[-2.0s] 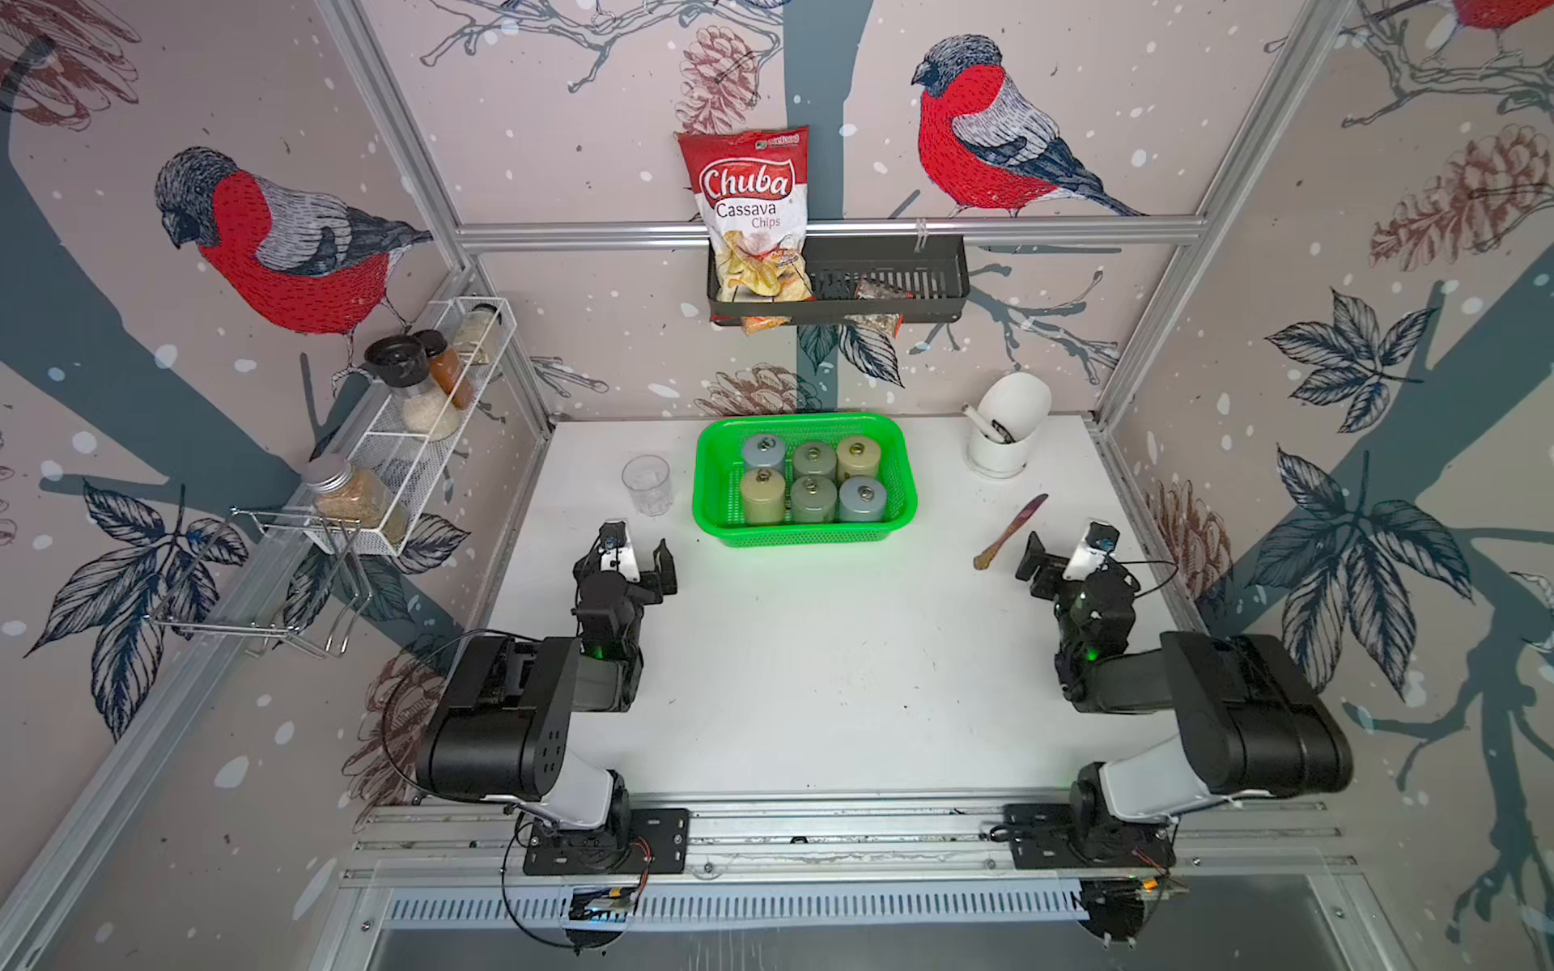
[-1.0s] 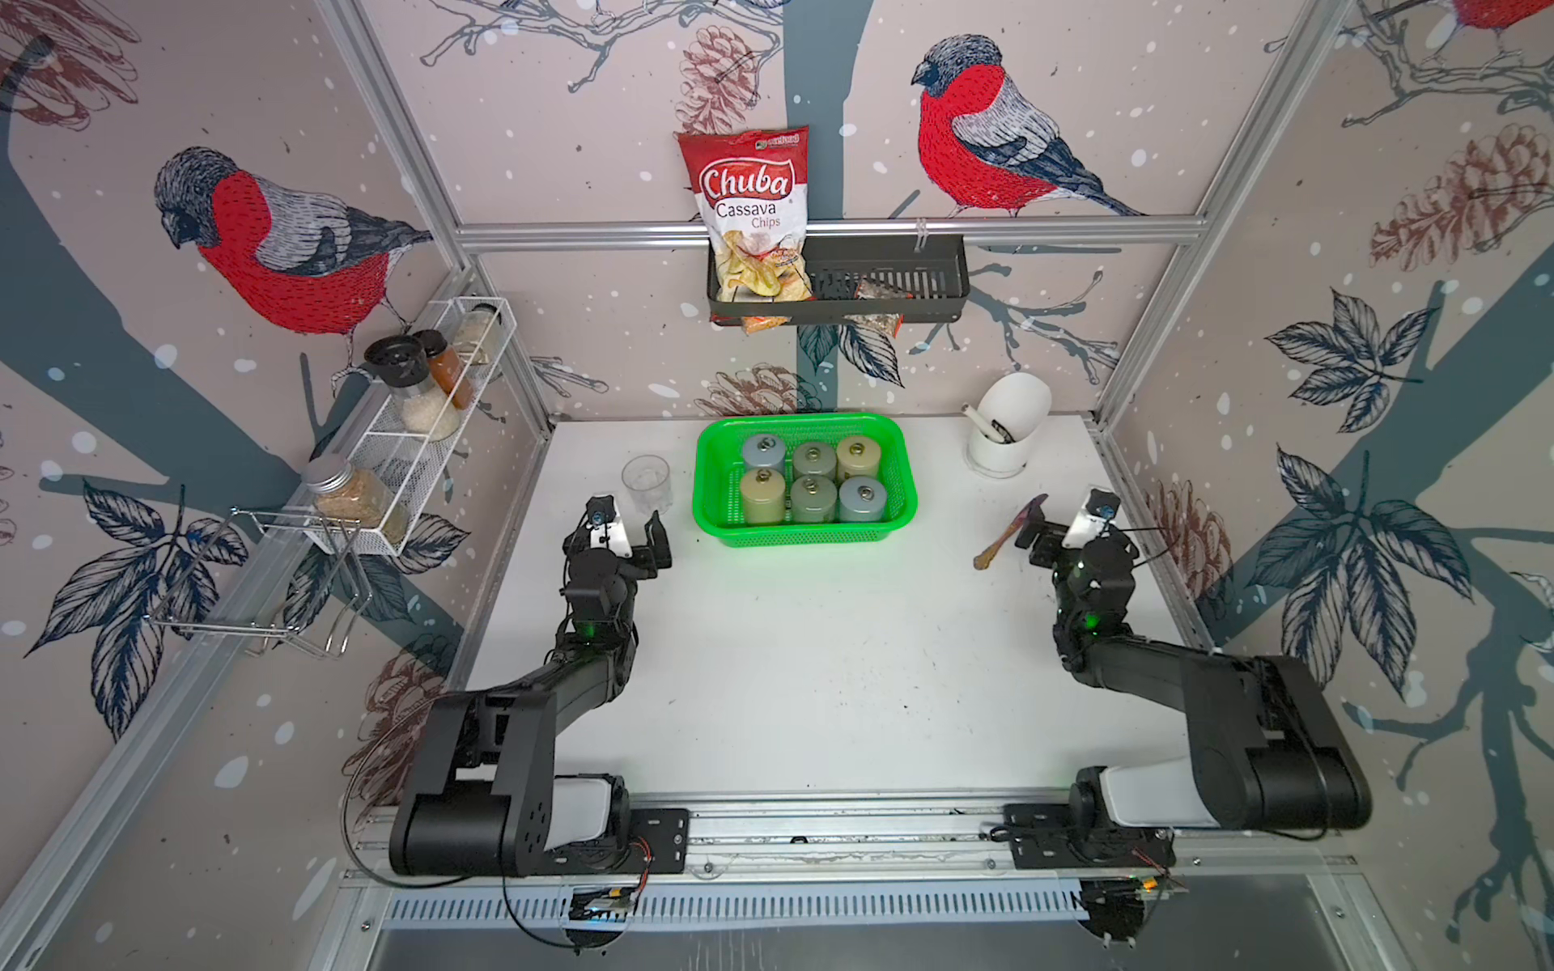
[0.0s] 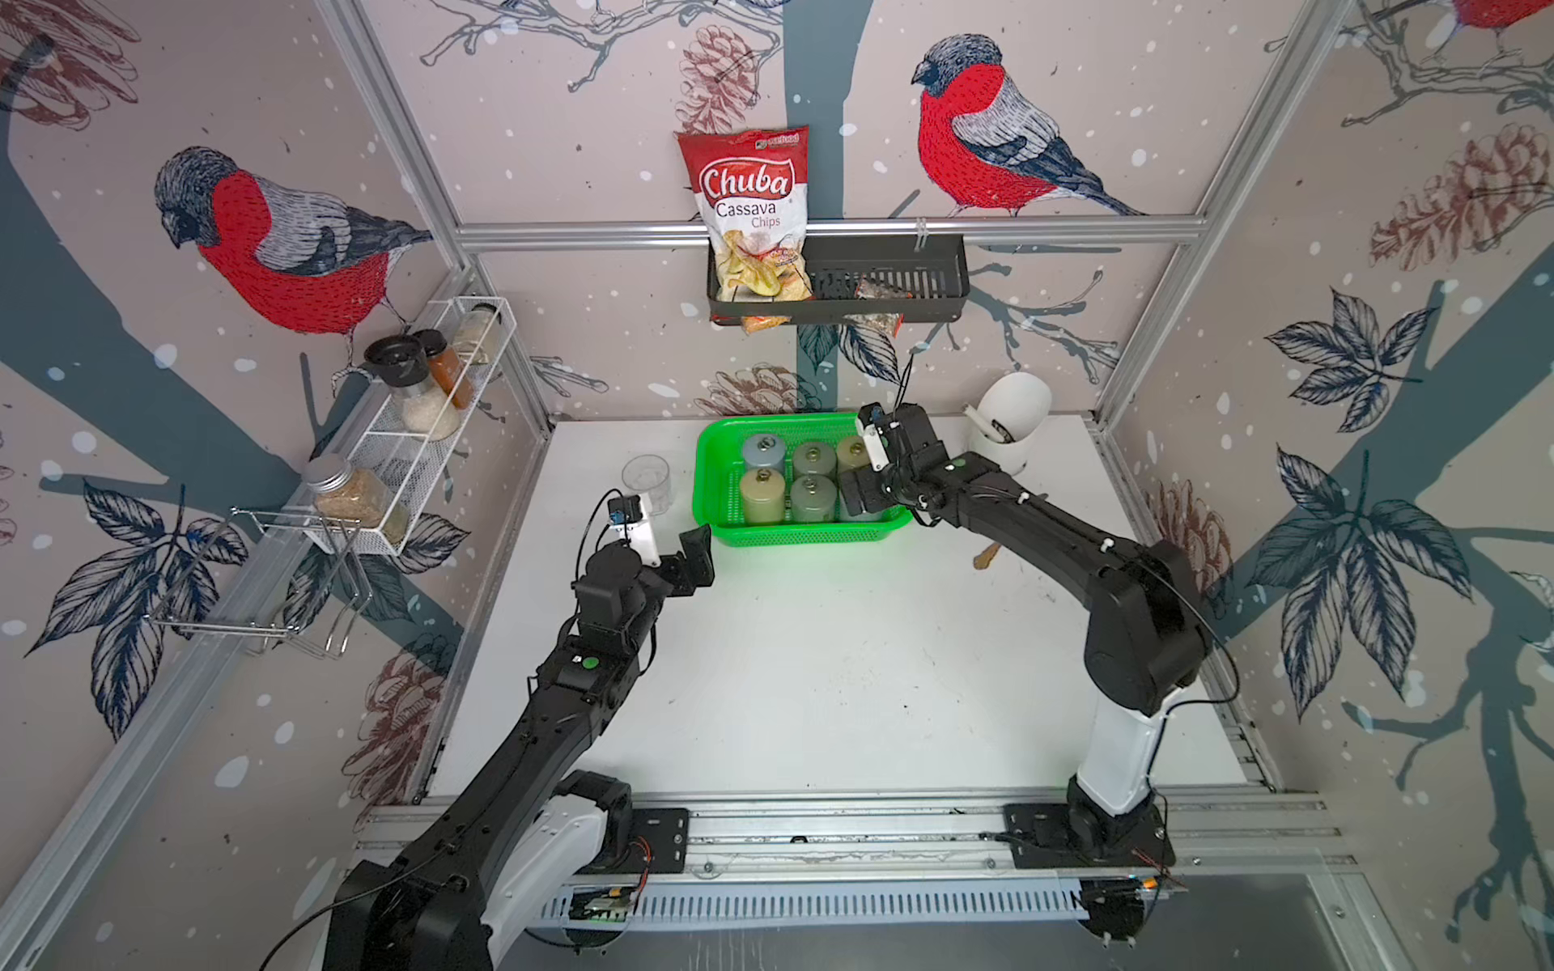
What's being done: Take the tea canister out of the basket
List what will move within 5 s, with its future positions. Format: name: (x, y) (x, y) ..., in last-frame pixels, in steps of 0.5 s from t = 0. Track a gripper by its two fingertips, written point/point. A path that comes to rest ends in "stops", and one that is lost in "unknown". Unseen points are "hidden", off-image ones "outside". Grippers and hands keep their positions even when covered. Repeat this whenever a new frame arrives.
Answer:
blue-grey tea canister: (862, 500) (862, 500) (862, 500) (862, 500) (862, 500) (862, 493) (860, 459) (850, 493) (780, 572) (750, 589) (740, 582)
robot's left gripper: (648, 532)/(707, 528) (676, 531)/(735, 532) (676, 527)/(735, 528) (676, 525)/(736, 525) (674, 527)/(734, 527) (670, 524)/(731, 525) (671, 506)/(733, 507) (678, 503)/(739, 506) (634, 507)/(699, 496) (592, 523)/(655, 501) (604, 531)/(666, 512)
robot's right gripper: (842, 489)/(894, 470) (837, 503)/(885, 484) (842, 513)/(889, 493) (838, 510)/(880, 491) (841, 508)/(879, 490) (839, 490)/(880, 473) (841, 445)/(887, 428) (830, 491)/(876, 465) (757, 583)/(795, 547) (726, 597)/(762, 563) (718, 587)/(756, 555)

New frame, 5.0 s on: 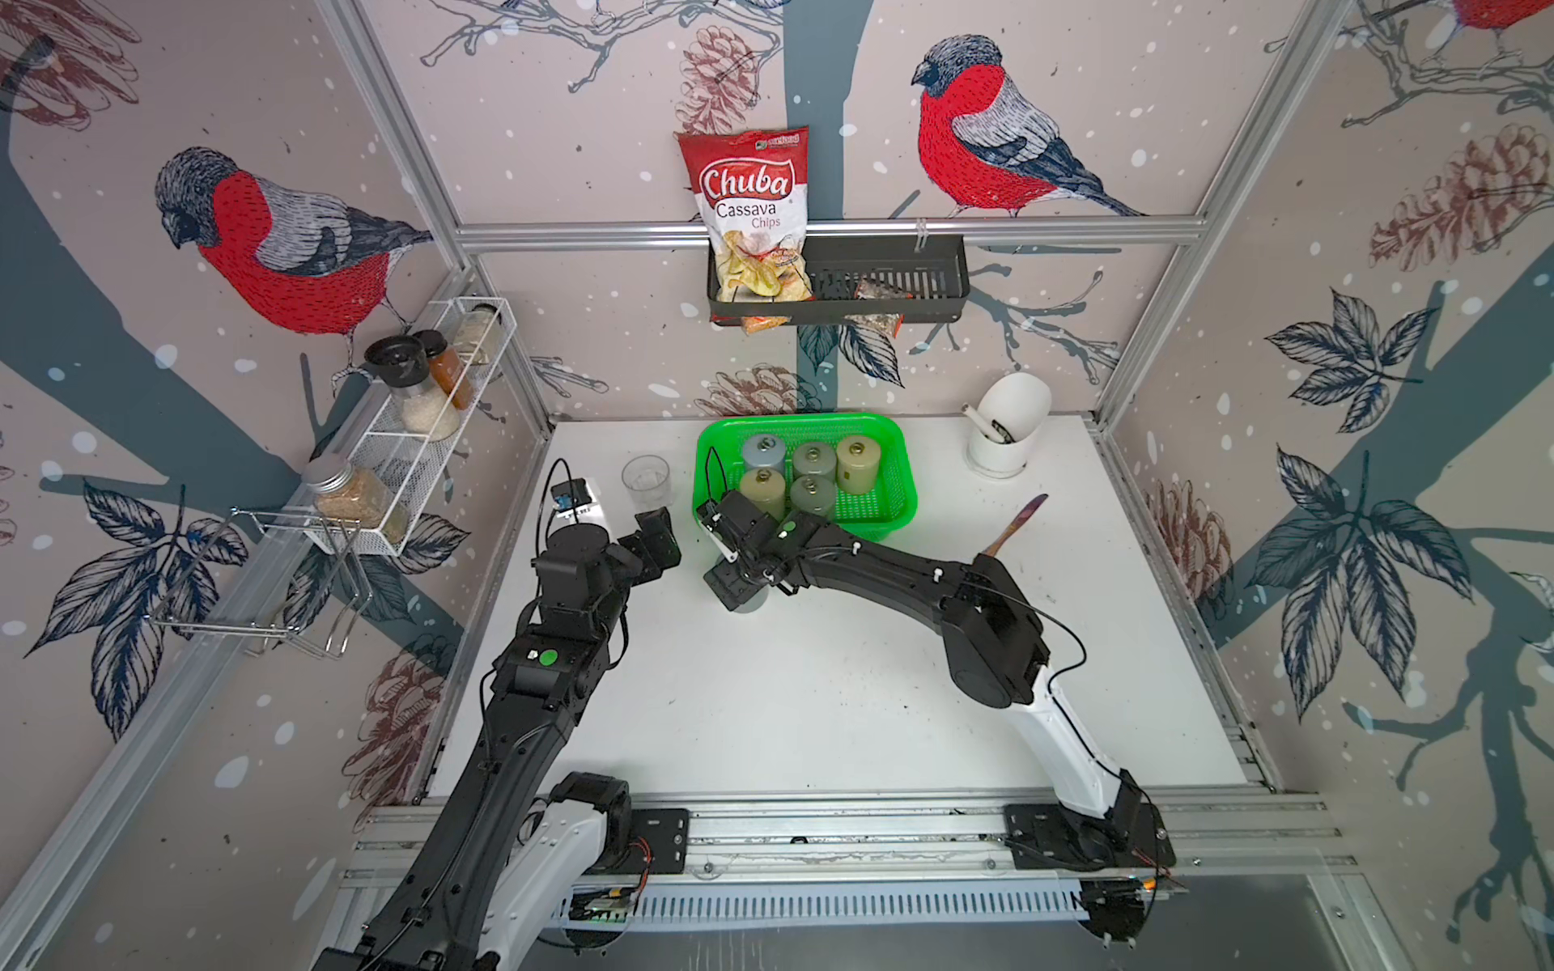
robot's left gripper: (603, 531)/(665, 511) (605, 532)/(667, 514) (605, 530)/(667, 513) (617, 525)/(678, 510) (626, 526)/(685, 512) stops
robot's right gripper: (719, 588)/(756, 556) (719, 597)/(762, 560) (715, 577)/(761, 540) (786, 490)/(839, 469) (799, 500)/(849, 479) (794, 509)/(842, 488) (793, 512)/(836, 494) (792, 507)/(828, 492) (792, 508)/(831, 491) (783, 473)/(825, 450) (795, 544)/(835, 511)

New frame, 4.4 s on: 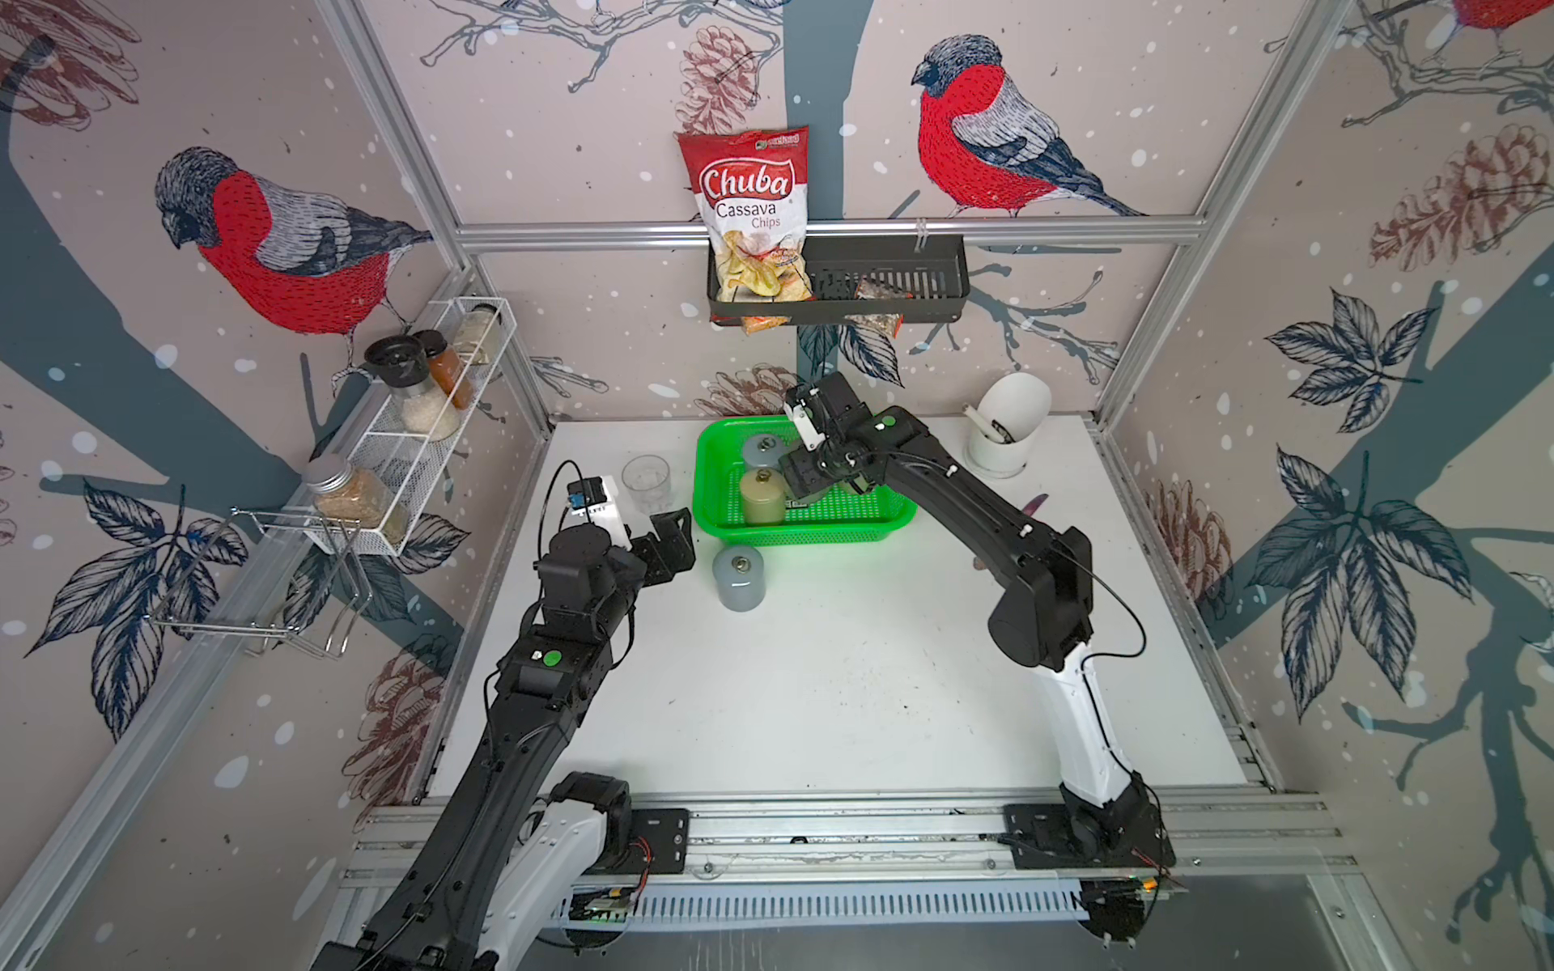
green tea canister: (806, 476) (804, 511) (801, 547) (798, 575) stops
robot's right gripper: (787, 477)/(828, 456) (793, 530)/(834, 498) (792, 581)/(832, 551) (785, 590)/(823, 561) (777, 583)/(815, 556) (775, 584)/(813, 556) (768, 585)/(813, 553) (784, 500)/(836, 478) (753, 486)/(803, 469) (751, 506)/(799, 490) (743, 509)/(790, 491)

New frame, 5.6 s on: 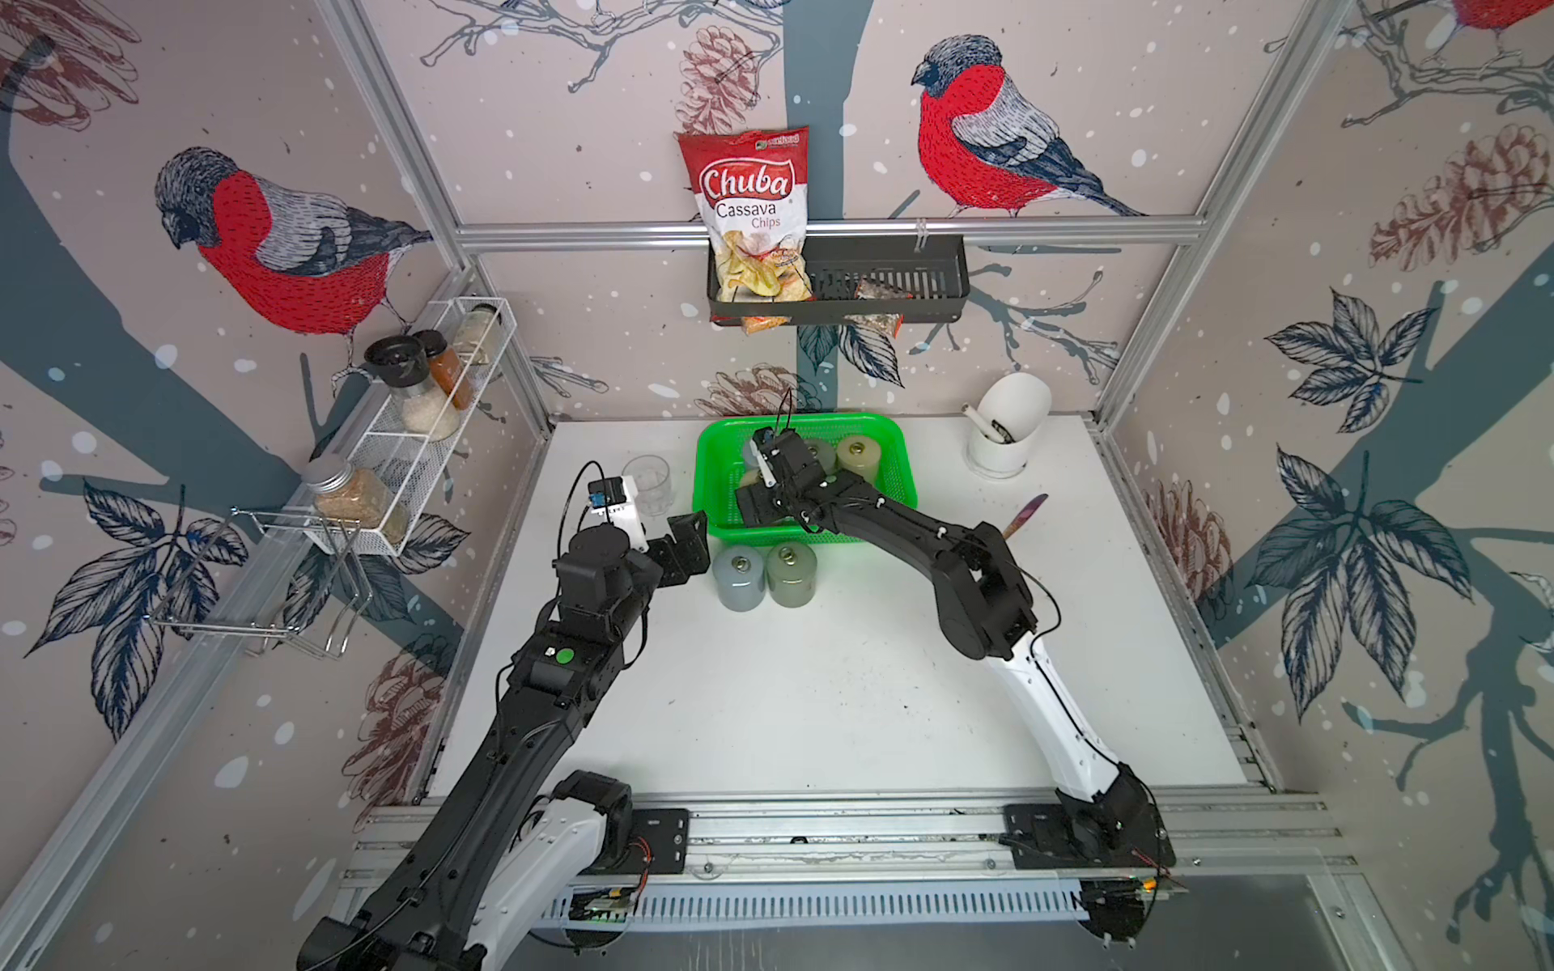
yellow tea canister: (762, 495) (763, 495) (764, 495) (765, 487) (765, 466) (822, 515) (850, 570) stops
robot's left gripper: (643, 526)/(703, 515) (643, 525)/(702, 514) (641, 528)/(700, 517) (640, 528)/(700, 517) (643, 529)/(702, 518) (664, 530)/(702, 520) (694, 516)/(716, 511) (701, 523)/(713, 521) (701, 511)/(712, 508) (682, 500)/(723, 493) (667, 515)/(714, 509)
robot's right gripper: (737, 505)/(783, 488) (742, 505)/(781, 490) (741, 505)/(781, 489) (740, 510)/(780, 491) (745, 476)/(789, 455) (805, 512)/(851, 485) (832, 586)/(875, 558) stops

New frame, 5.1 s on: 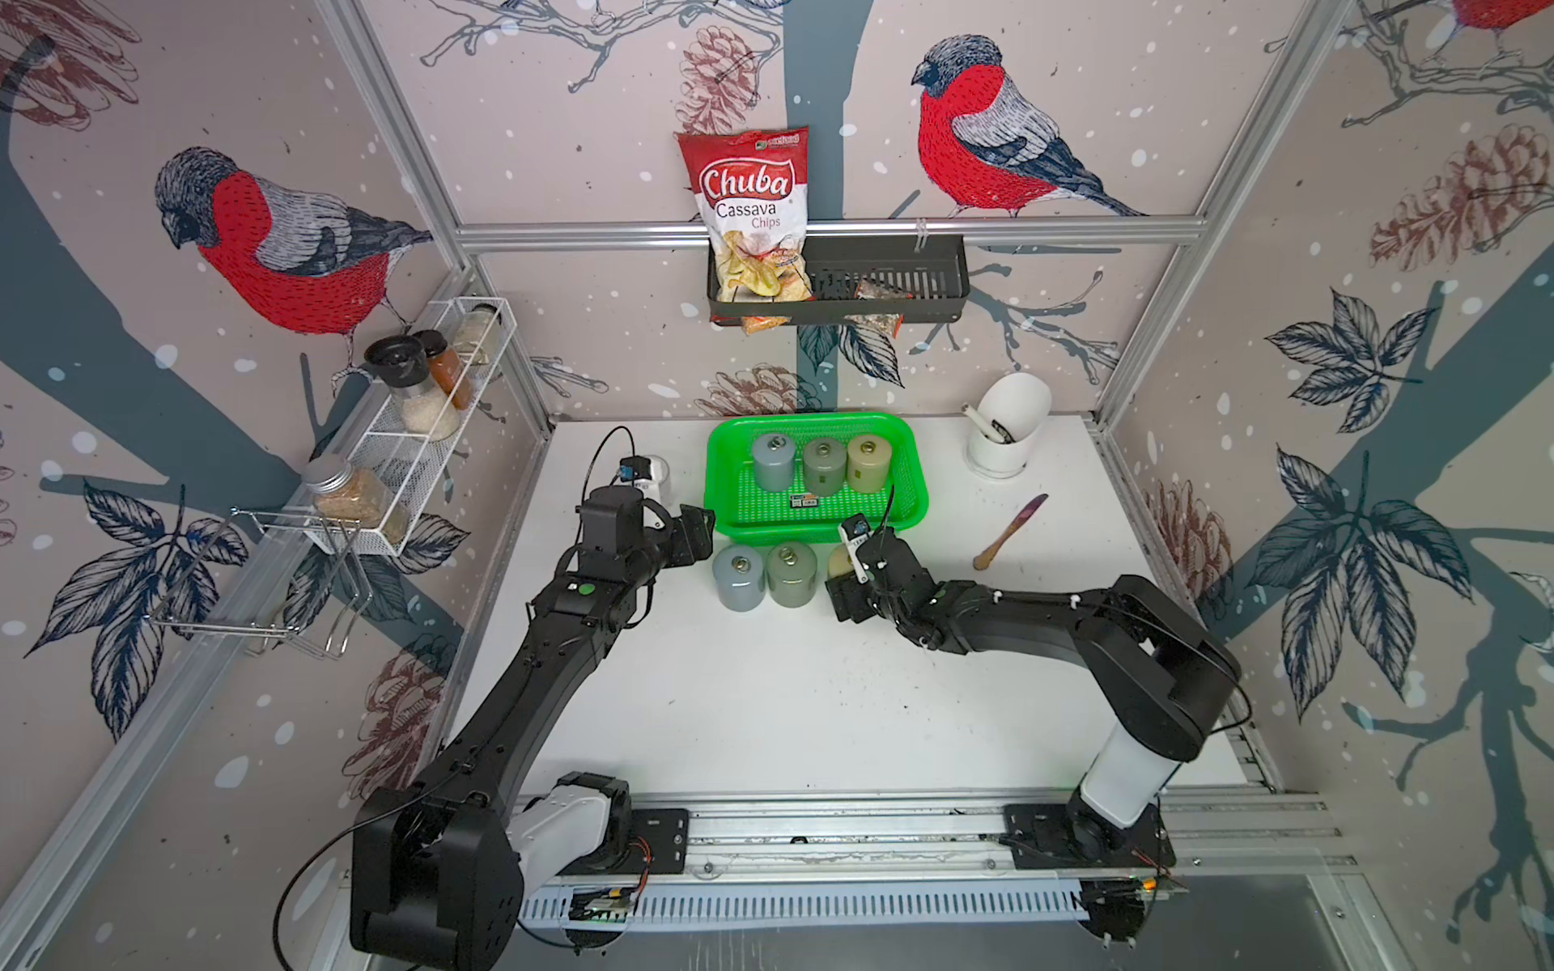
robot's right gripper: (829, 584)/(872, 564) (825, 581)/(868, 561) (822, 576)/(871, 554) (837, 565)/(889, 543) (870, 447)/(927, 439) (855, 463)/(905, 455) (848, 466)/(896, 456) (842, 459)/(888, 447) (838, 453)/(883, 440) (833, 484)/(879, 470) (834, 473)/(880, 460)

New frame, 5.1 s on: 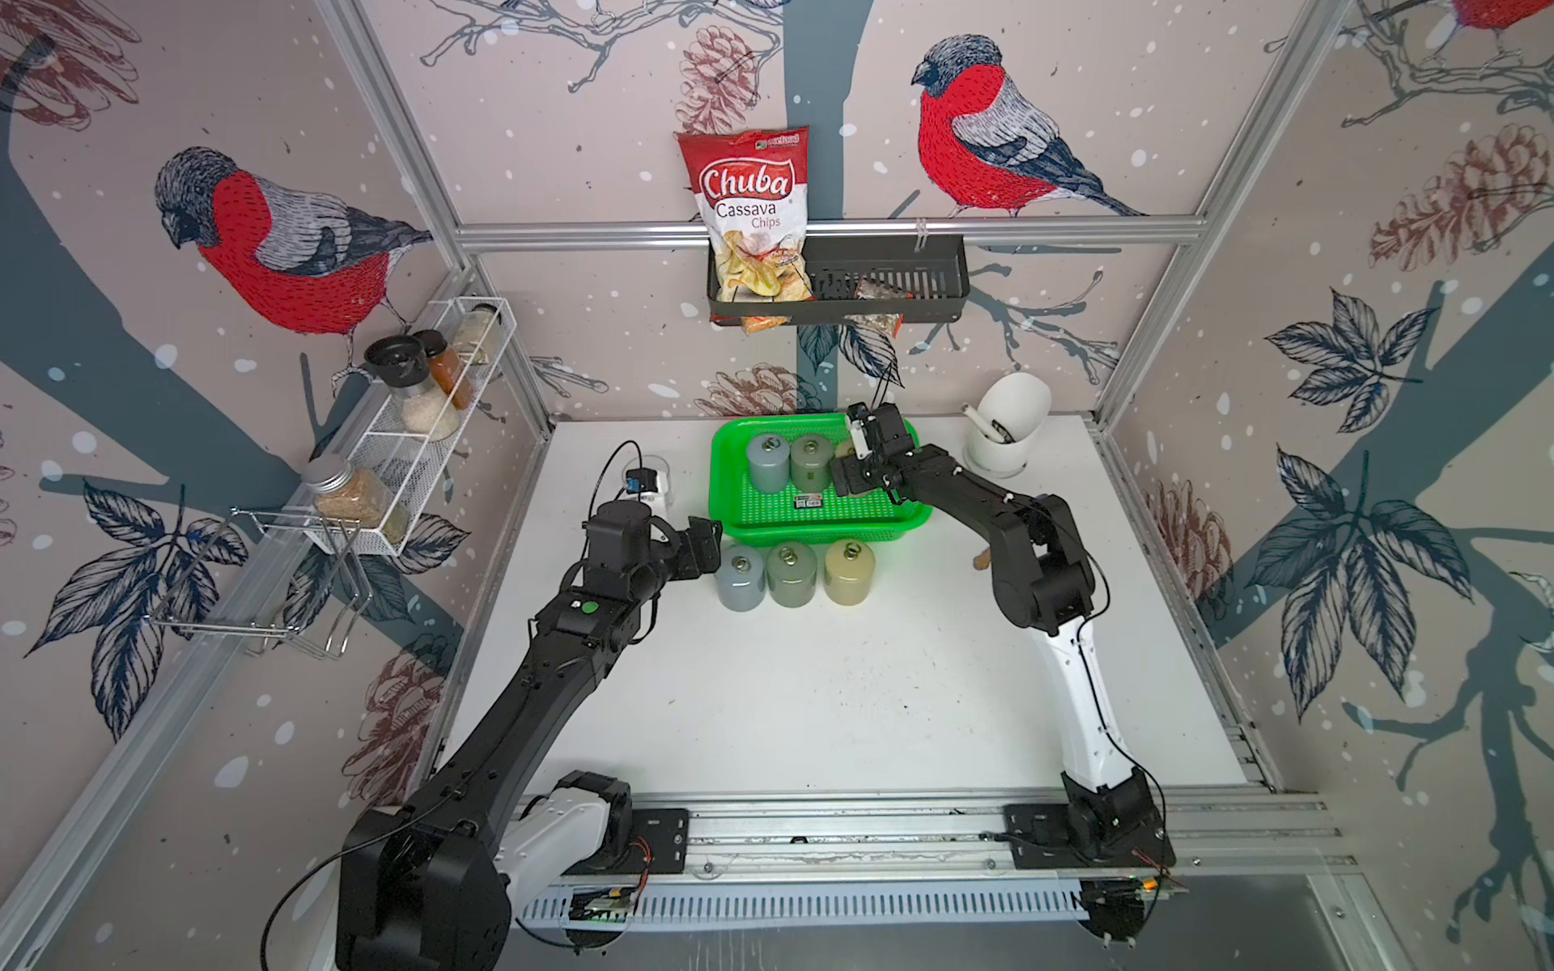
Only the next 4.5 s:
yellow tea canister: (855, 464) (859, 468) (852, 465) (834, 483) (778, 580) (736, 627) stops
robot's right gripper: (834, 475)/(880, 461) (837, 479)/(875, 466) (843, 466)/(884, 450) (813, 499)/(855, 469) (756, 616)/(789, 571) (721, 658)/(752, 614) (724, 660)/(756, 619) (720, 650)/(754, 611) stops

